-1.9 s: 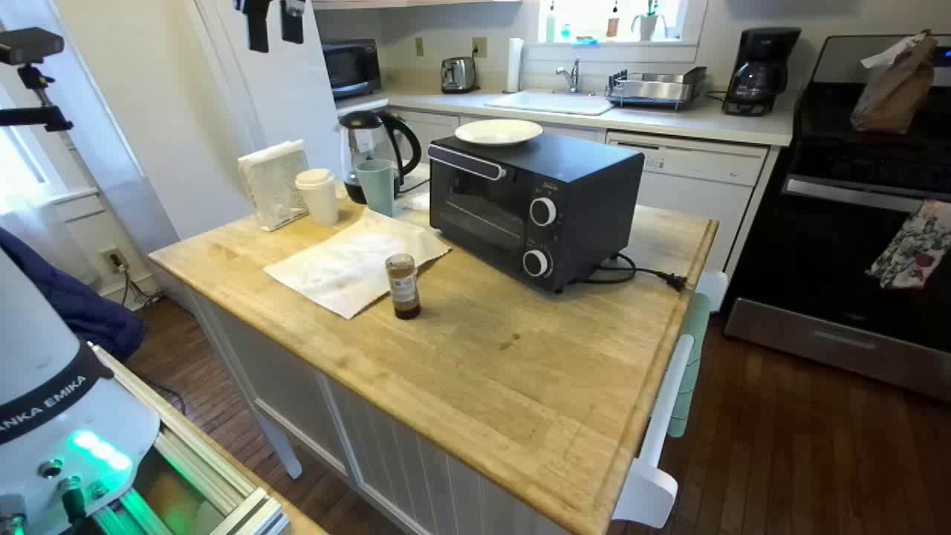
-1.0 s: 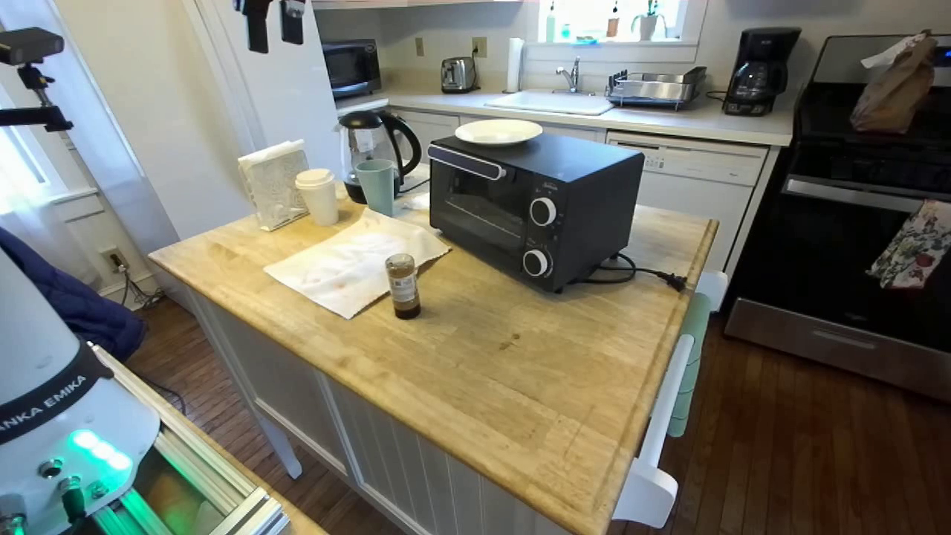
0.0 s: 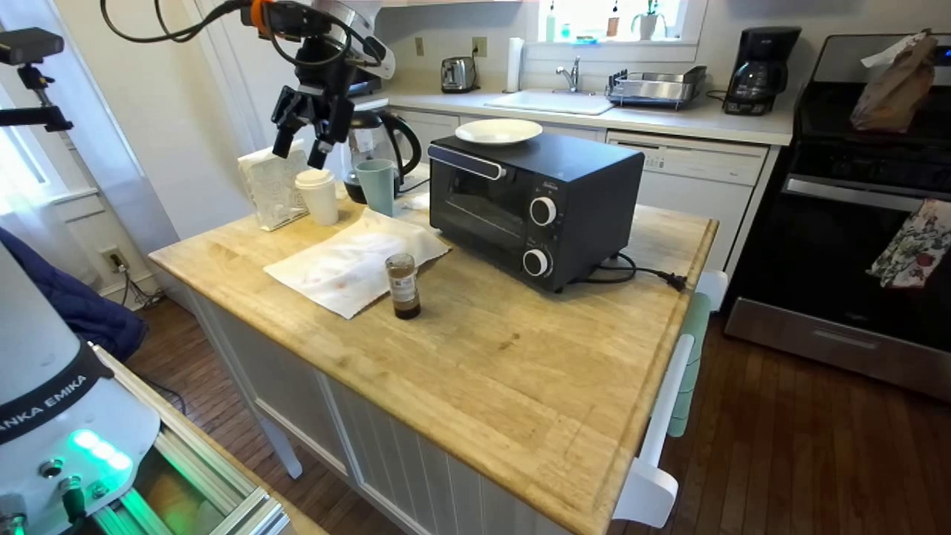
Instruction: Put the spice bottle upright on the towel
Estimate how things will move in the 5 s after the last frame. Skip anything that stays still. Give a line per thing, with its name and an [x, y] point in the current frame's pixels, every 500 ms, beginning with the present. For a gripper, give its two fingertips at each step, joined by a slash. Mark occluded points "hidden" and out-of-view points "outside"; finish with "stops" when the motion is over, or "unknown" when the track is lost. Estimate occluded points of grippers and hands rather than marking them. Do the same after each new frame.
spice bottle with black cap: [403, 287] [403, 287] [403, 287] [403, 287] [403, 287] [403, 287] [403, 287] [404, 275] [405, 263] [398, 260] [402, 268]
gripper: [315, 167]/[283, 158] [329, 176]/[307, 168] [365, 217]/[351, 202] [380, 241]/[370, 223] [383, 259]/[378, 239] [396, 270]/[393, 249] [399, 276]/[397, 259] [395, 273]/[395, 262] [399, 254]/[405, 245] [385, 250]/[395, 243] [377, 251]/[395, 239]

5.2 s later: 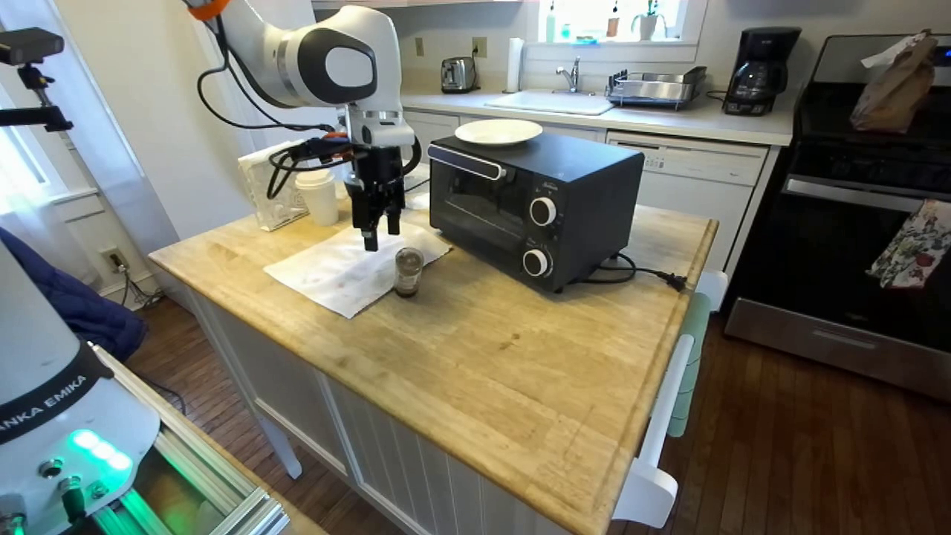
spice bottle with black cap: [407, 272] [415, 306] [415, 306] [415, 306] [415, 306] [416, 302] [419, 296] [421, 290] [394, 275] [359, 259] [341, 252]
gripper: [374, 249]/[395, 235] [376, 253]/[397, 237] [379, 264]/[409, 251] [388, 269]/[422, 253] [387, 291]/[422, 277] [399, 304]/[428, 293] [406, 308]/[425, 300] [404, 295]/[420, 285] [375, 278]/[388, 267] [340, 266]/[351, 254] [320, 256]/[331, 243]

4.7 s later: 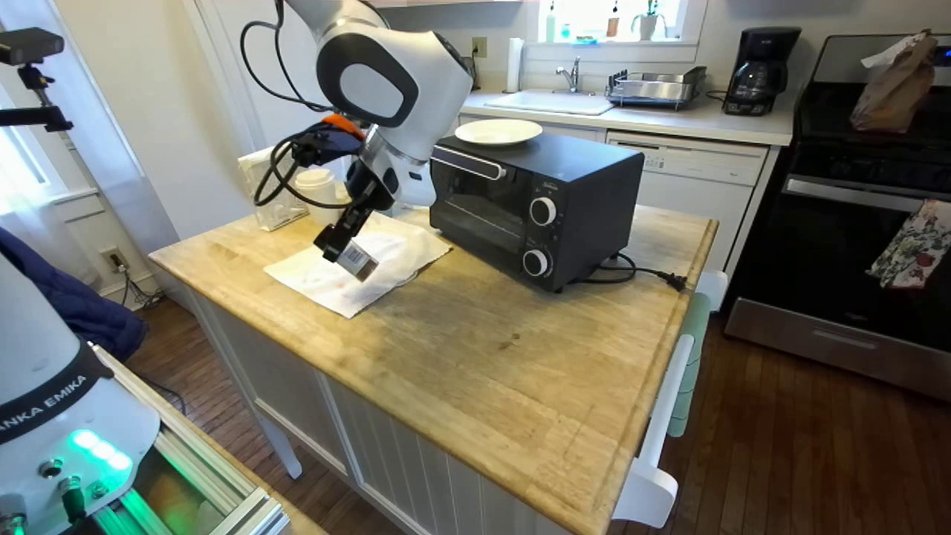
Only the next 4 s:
spice bottle with black cap: [348, 254] [338, 252] [325, 260] [323, 267] [327, 267] stops
gripper: [331, 261]/[341, 247] [320, 256]/[331, 243] [305, 264]/[315, 250] [305, 271]/[317, 257] [310, 266]/[324, 253] [318, 270]/[337, 251] [332, 269]/[356, 243] [349, 260]/[371, 233] [361, 247]/[380, 217]

